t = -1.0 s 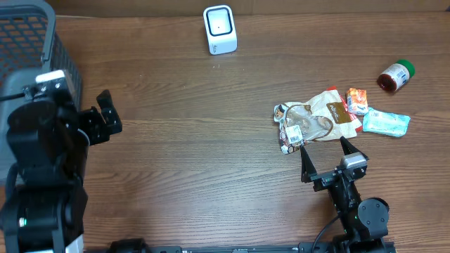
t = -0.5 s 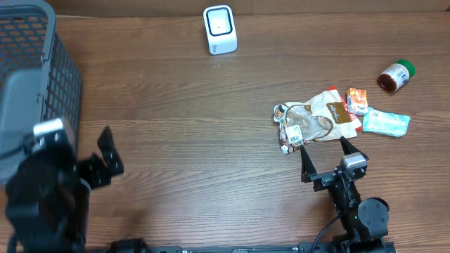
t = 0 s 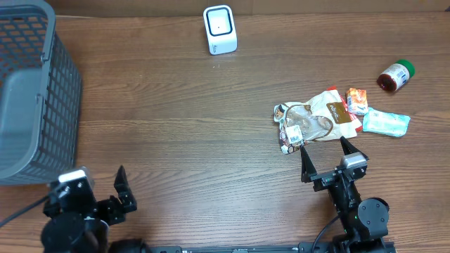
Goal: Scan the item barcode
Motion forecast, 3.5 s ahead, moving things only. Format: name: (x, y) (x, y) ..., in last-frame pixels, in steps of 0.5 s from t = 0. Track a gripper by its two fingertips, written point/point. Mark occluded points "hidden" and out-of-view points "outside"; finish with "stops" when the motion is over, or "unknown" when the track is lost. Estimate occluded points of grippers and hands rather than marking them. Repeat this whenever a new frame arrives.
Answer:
robot's left gripper: (75, 183)/(120, 170) (66, 154)/(115, 147) (90, 141)/(129, 136) (107, 154)/(136, 142) (111, 150)/(149, 147) stops

